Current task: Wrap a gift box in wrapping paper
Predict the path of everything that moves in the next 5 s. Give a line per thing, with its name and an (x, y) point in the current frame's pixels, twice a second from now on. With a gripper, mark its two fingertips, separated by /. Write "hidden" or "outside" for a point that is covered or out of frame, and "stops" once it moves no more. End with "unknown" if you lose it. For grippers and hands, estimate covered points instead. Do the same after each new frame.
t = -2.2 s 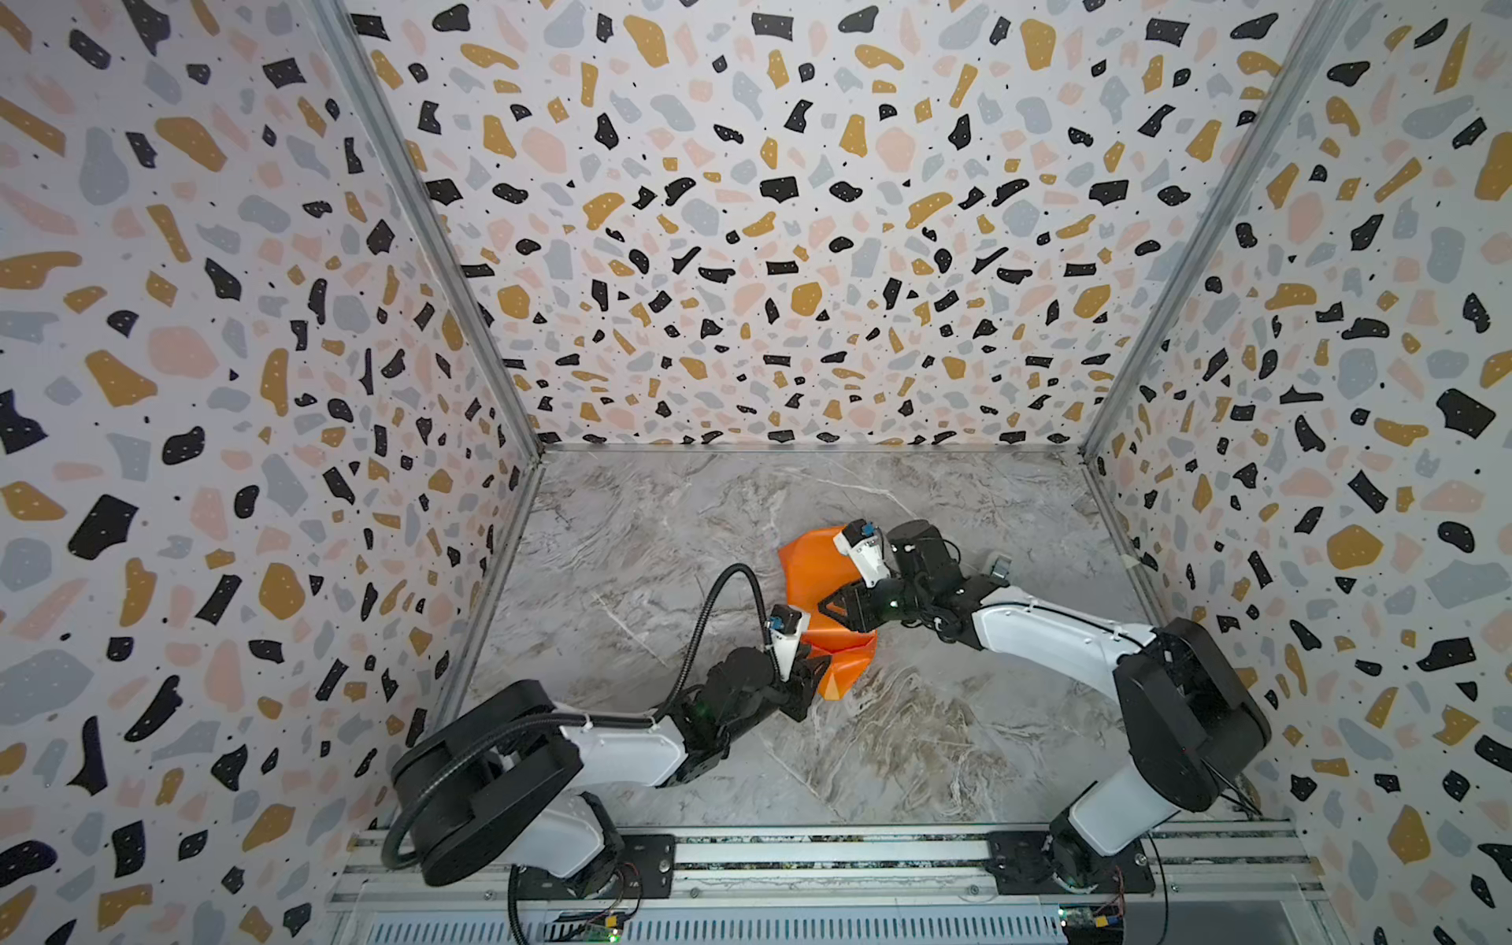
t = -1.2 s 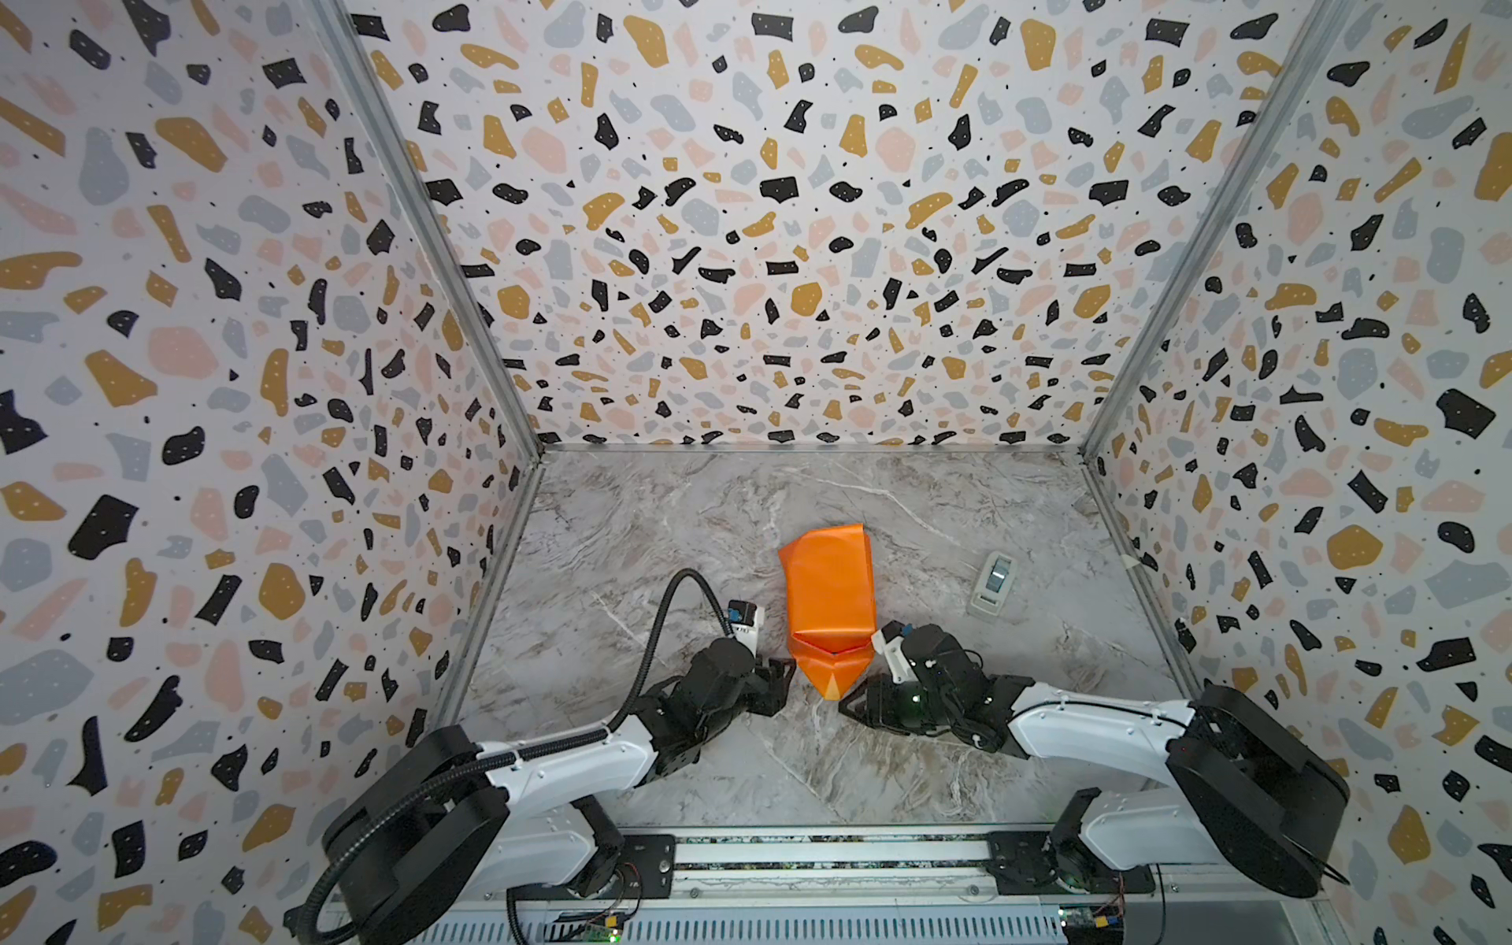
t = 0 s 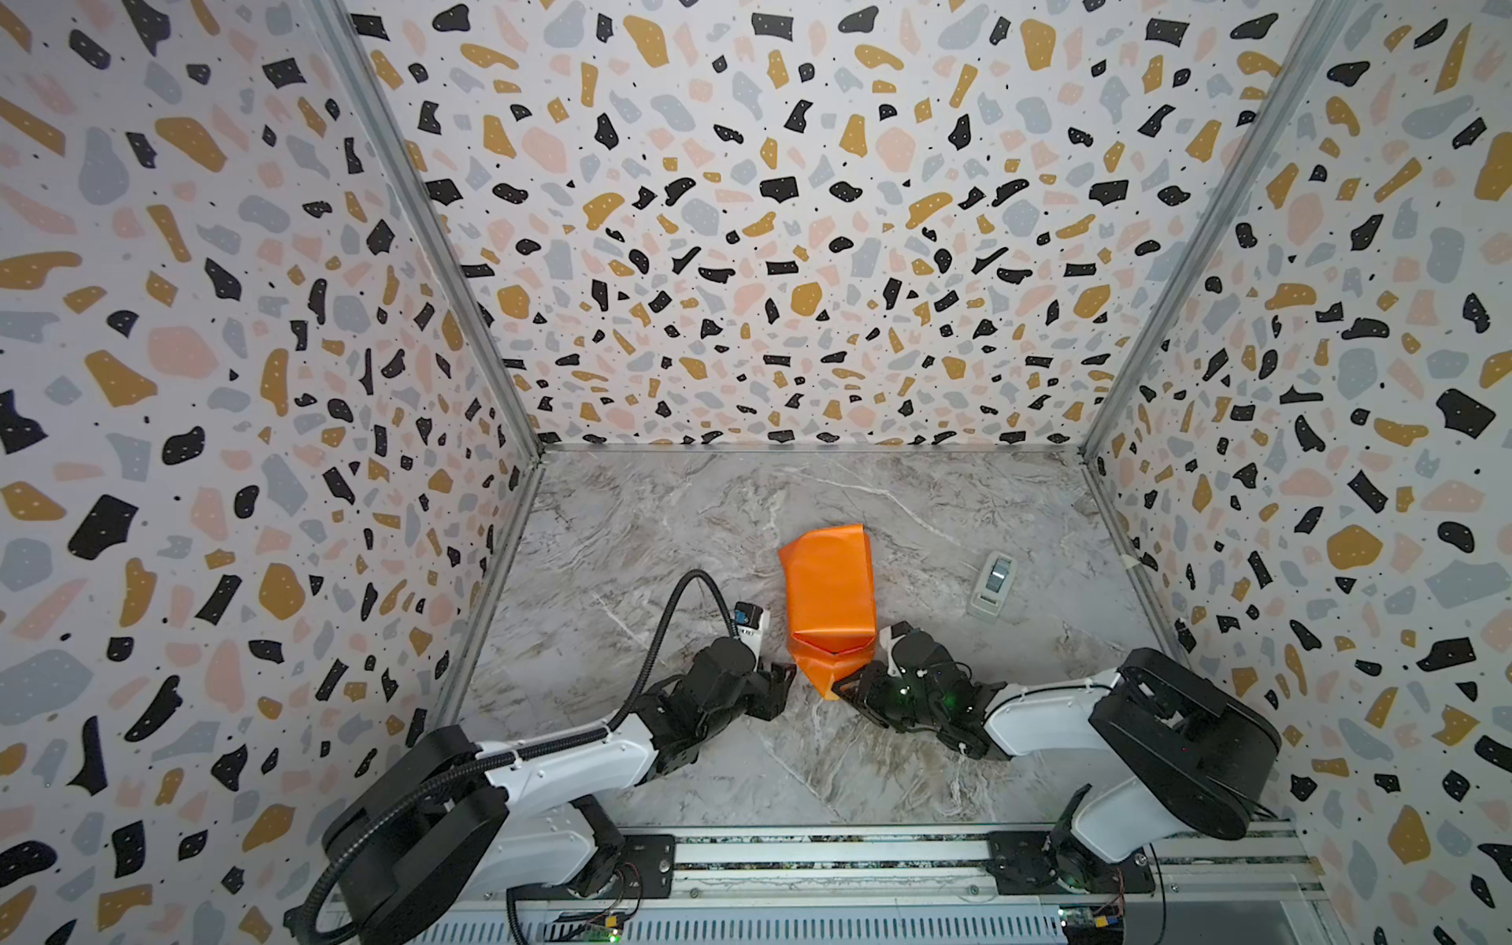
robot's left gripper: (762, 660)/(794, 669) (768, 663)/(799, 672) (775, 670)/(803, 678) (768, 667)/(798, 674) (767, 666)/(797, 673) (768, 666)/(797, 673) (766, 667)/(795, 674) (764, 673)/(793, 679) (779, 680)/(805, 687) (790, 667)/(815, 687) (801, 665)/(818, 693)

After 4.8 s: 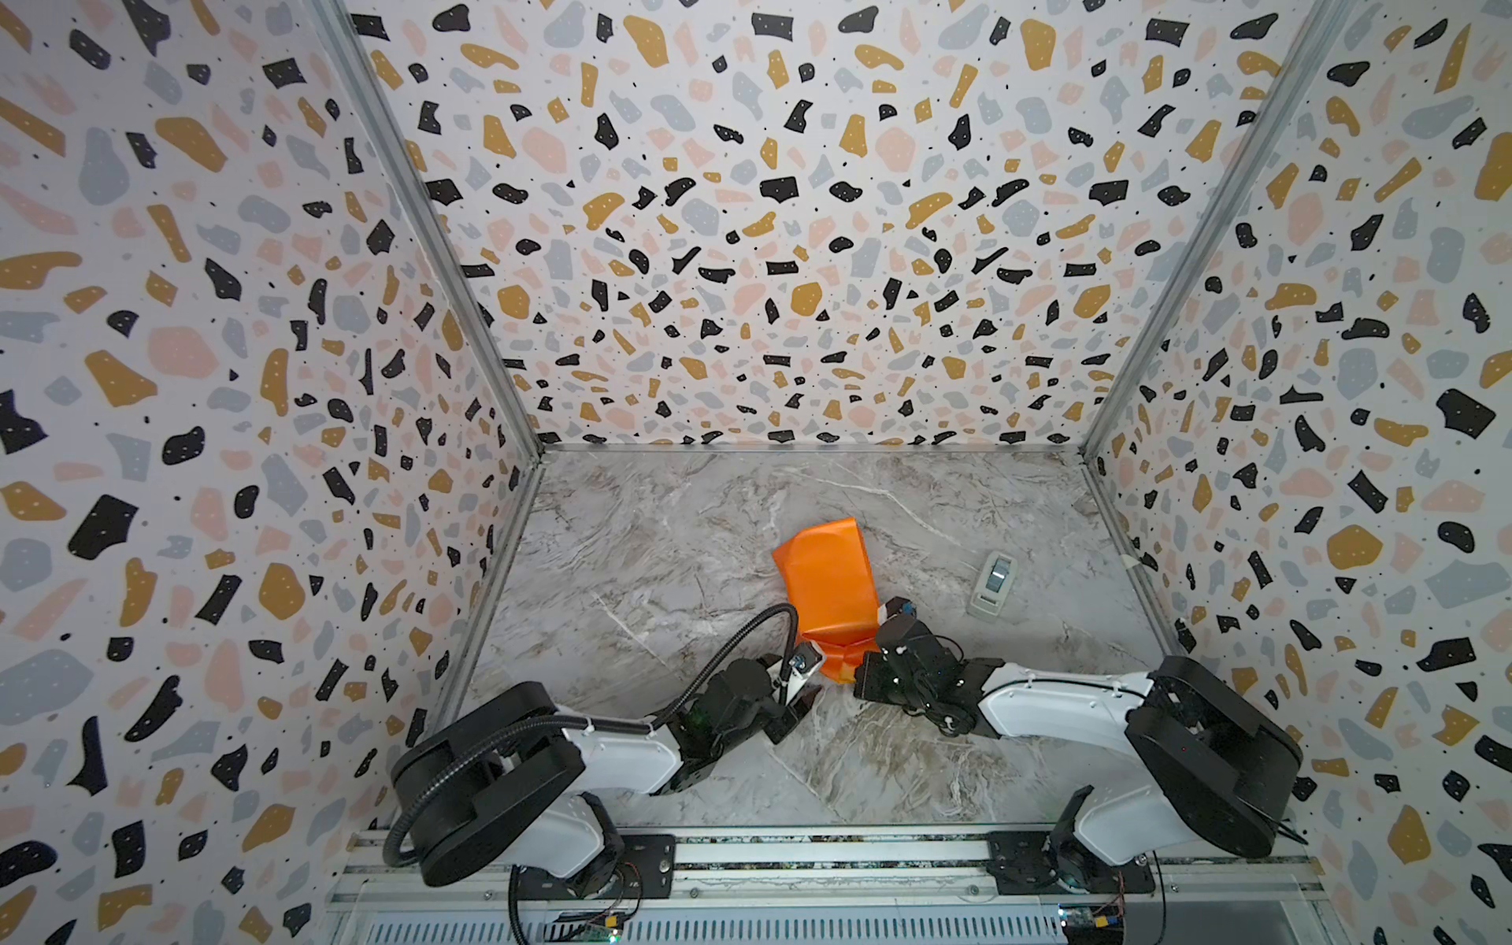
robot's left gripper: (797, 663)/(818, 689) (815, 664)/(825, 692) (826, 668)/(832, 695) (833, 671)/(837, 688) (835, 669)/(839, 685) (837, 669)/(840, 682) (838, 678)/(838, 679) (840, 664)/(841, 665) (838, 658)/(838, 659) stops
robot's right gripper: (858, 671)/(858, 671) (856, 669)/(857, 669) (855, 669)/(856, 669) (860, 670)/(860, 670) (858, 670)/(858, 670) (857, 665)/(857, 666) (880, 657)/(882, 658) (890, 650)/(904, 650) (866, 612)/(898, 609) (859, 618)/(889, 615) (860, 619)/(888, 615)

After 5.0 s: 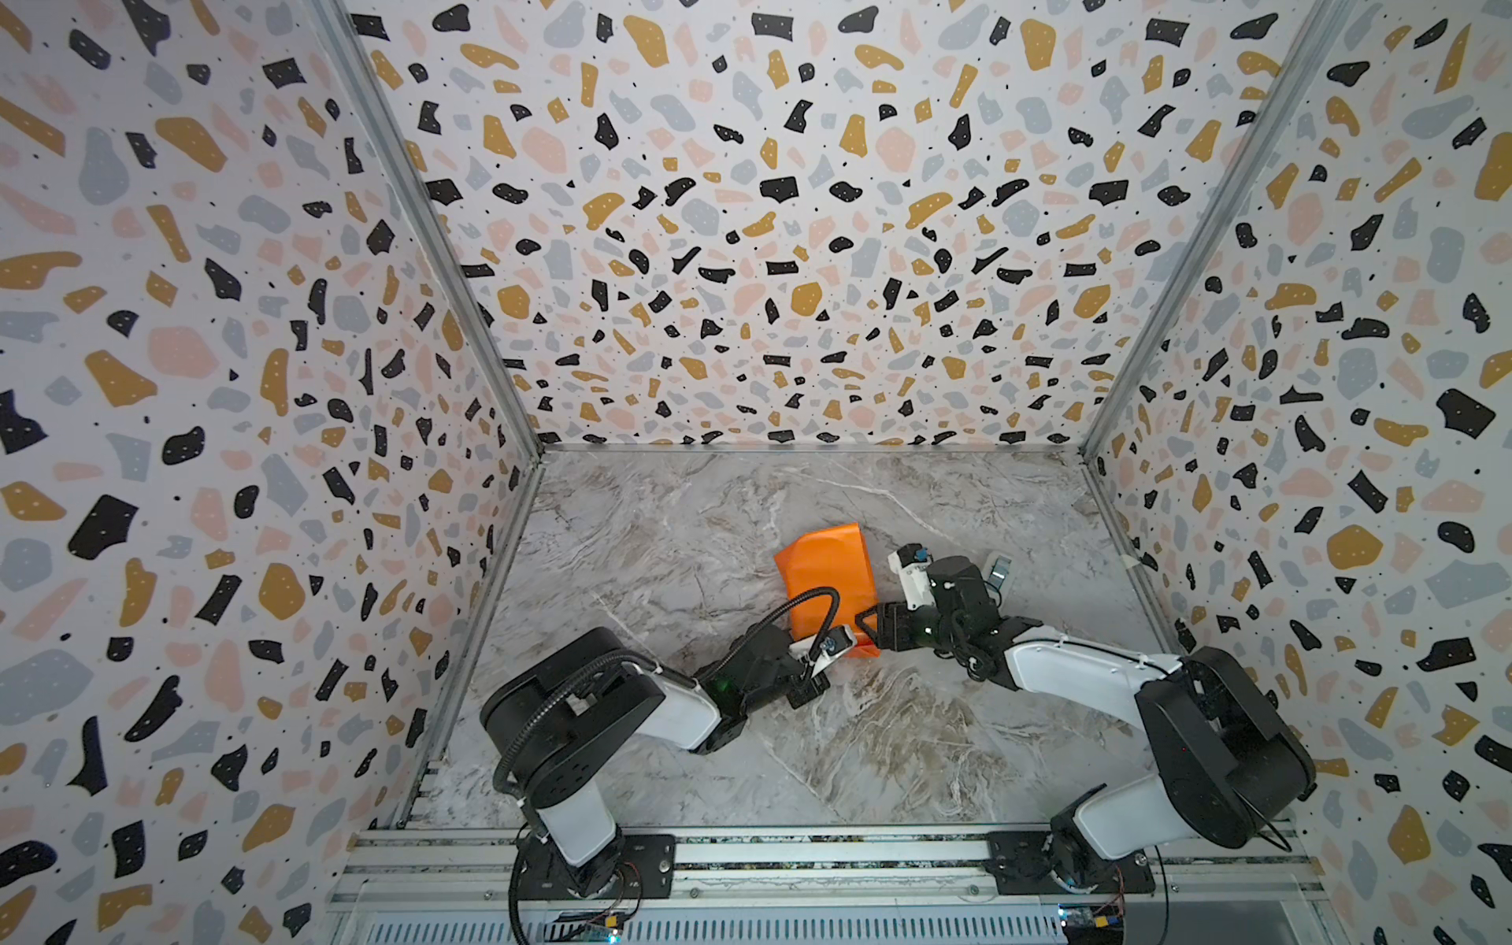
robot's left gripper: (836, 648)/(837, 650) (838, 645)/(838, 646) (839, 644)/(839, 645) (840, 646)/(841, 647) (841, 647)/(841, 649) (843, 649)/(843, 651) (840, 630)/(851, 650) (816, 610)/(838, 667) (826, 609)/(827, 665) stops
robot's right gripper: (860, 619)/(888, 615) (861, 620)/(890, 615) (864, 630)/(901, 615) (860, 677)/(896, 655) (857, 664)/(887, 644) (857, 654)/(885, 638) stops

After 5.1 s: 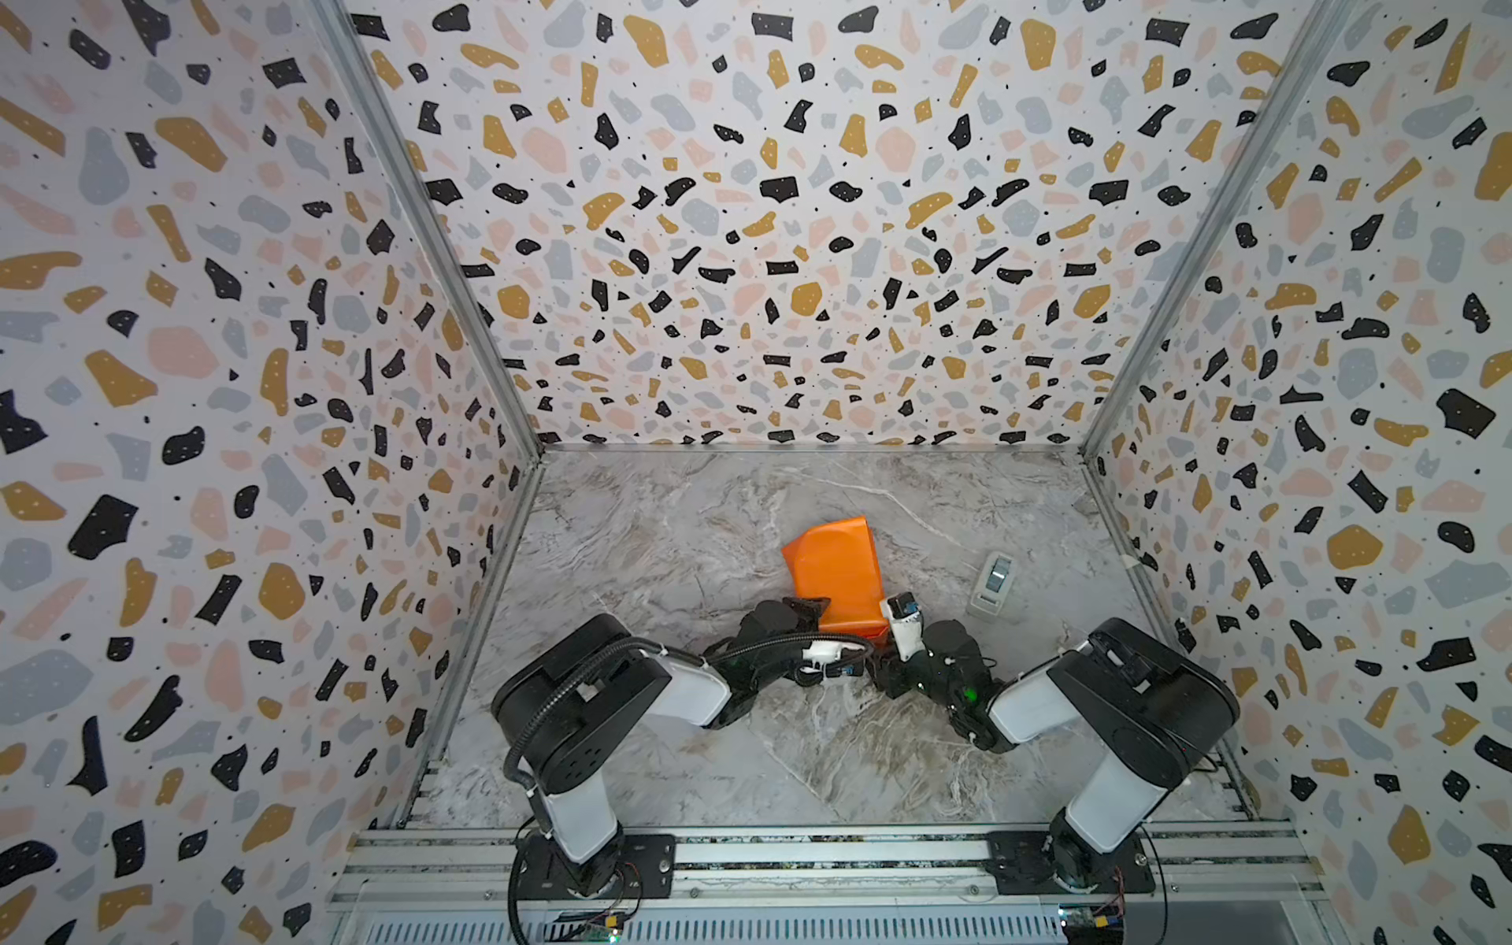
robot's right gripper: (858, 650)/(883, 637) (857, 650)/(888, 635) (853, 636)/(885, 624) (852, 628)/(886, 618) (847, 630)/(883, 621) (842, 631)/(881, 623) (851, 626)/(889, 620) (919, 611)/(959, 613) (965, 570)/(1000, 582) (978, 580)/(999, 596) (991, 580)/(1008, 594)

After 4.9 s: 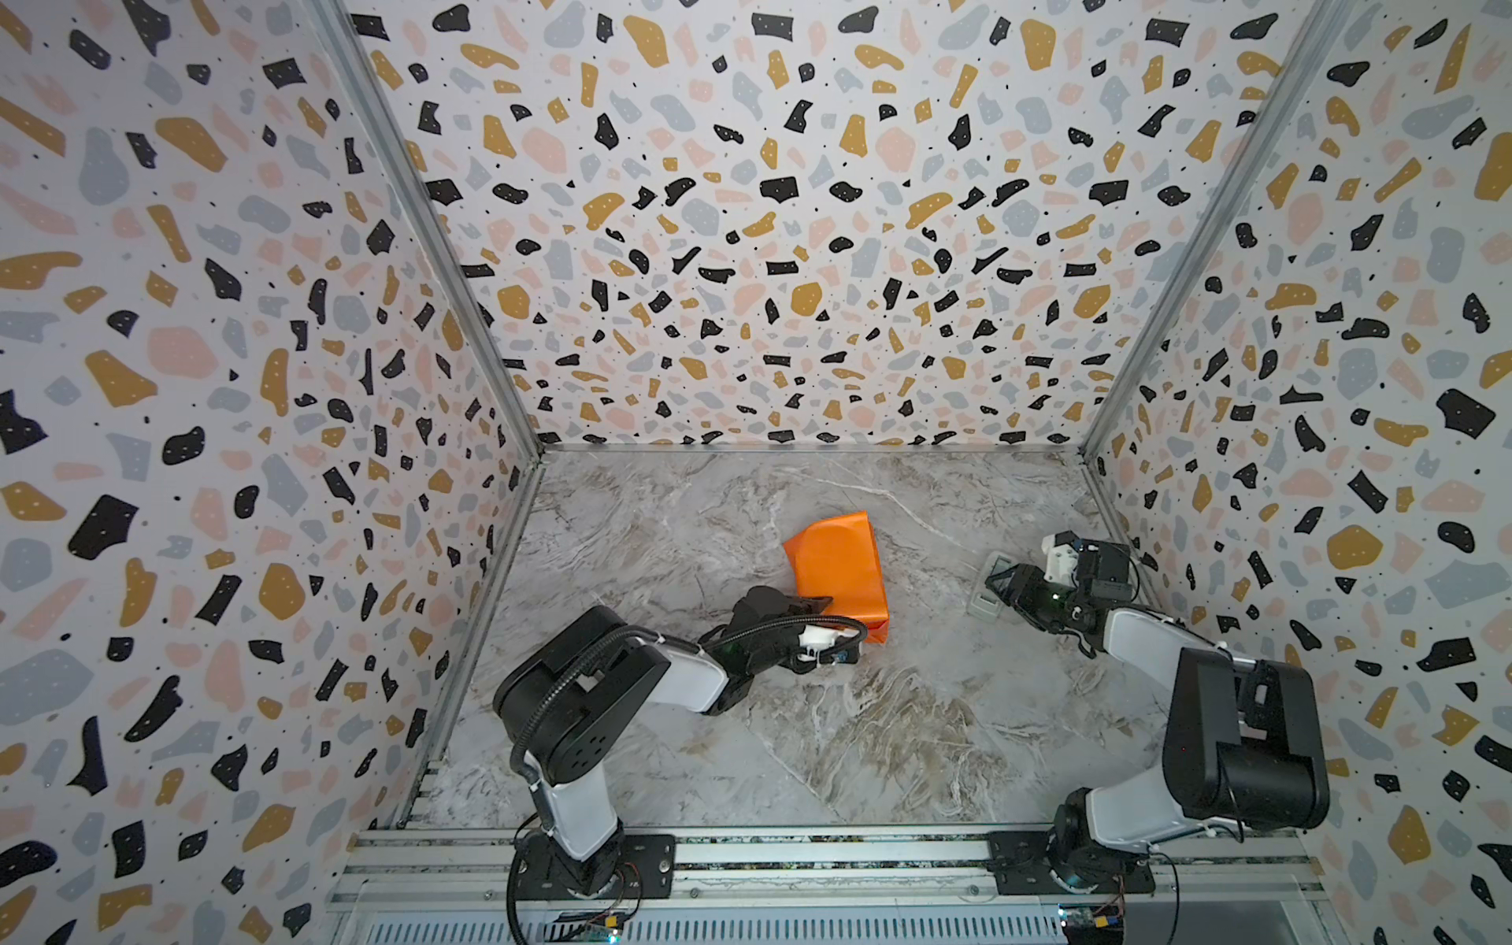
robot's right gripper: (988, 580)/(1007, 595) (988, 579)/(1004, 593) (986, 586)/(998, 599) (986, 585)/(993, 594) (987, 585)/(991, 591) (988, 587)/(989, 587) (987, 587)/(987, 587) (986, 586)/(986, 587) (984, 594)/(984, 594) (977, 613)/(977, 614) (980, 618)/(981, 618)

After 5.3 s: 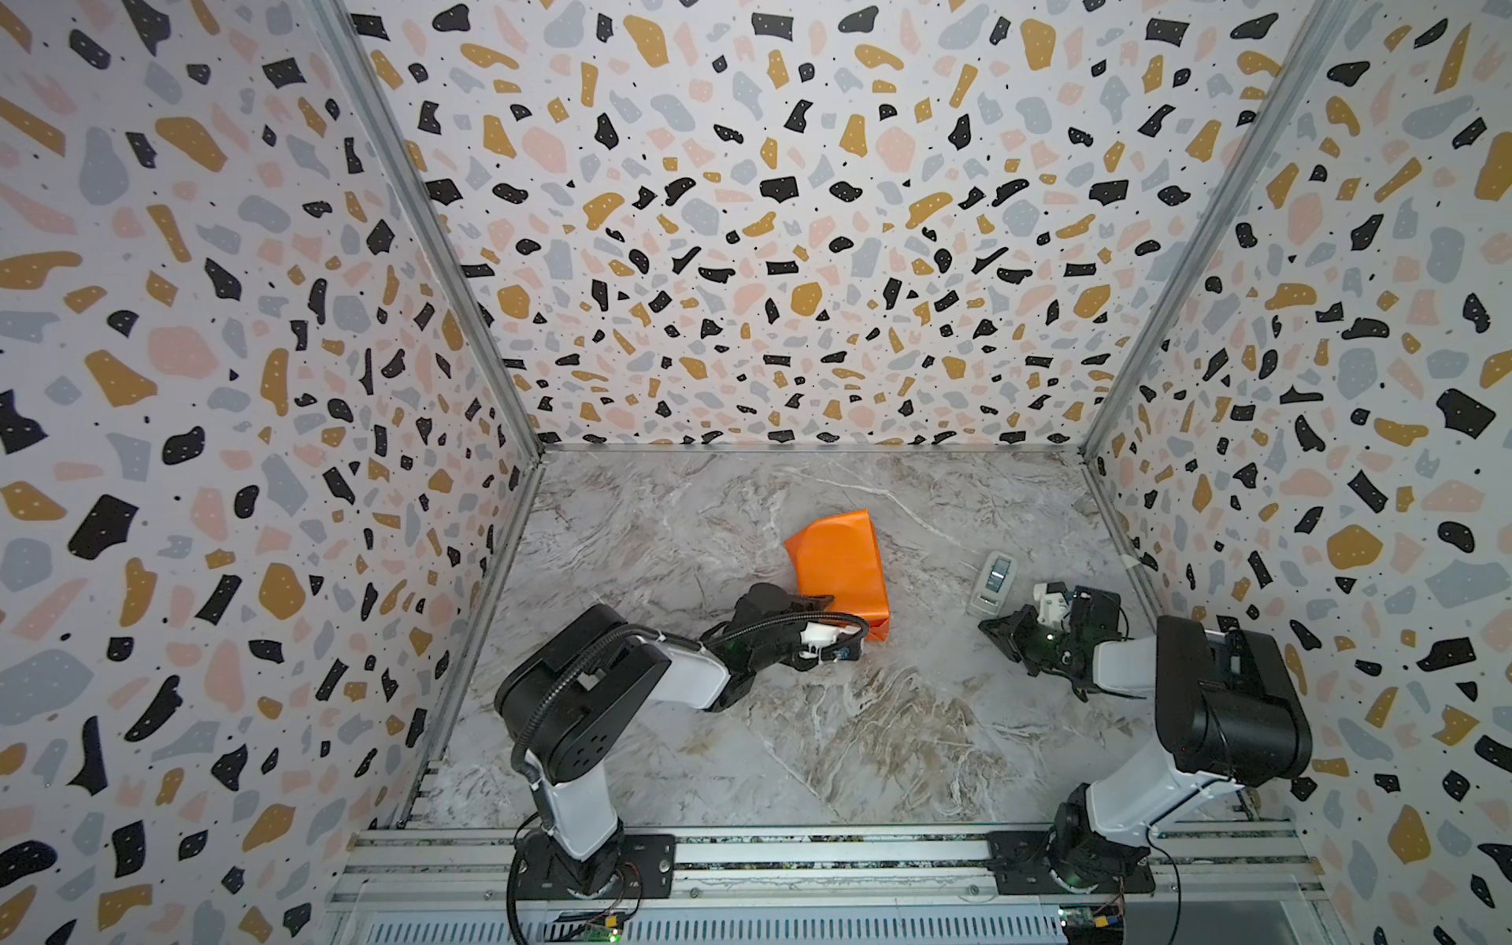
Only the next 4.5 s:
robot's right gripper: (982, 626)/(982, 627) (962, 611)/(963, 611) (894, 675)/(894, 675) (871, 662)/(871, 662) (852, 649)/(852, 649) (848, 639)/(848, 639) stops

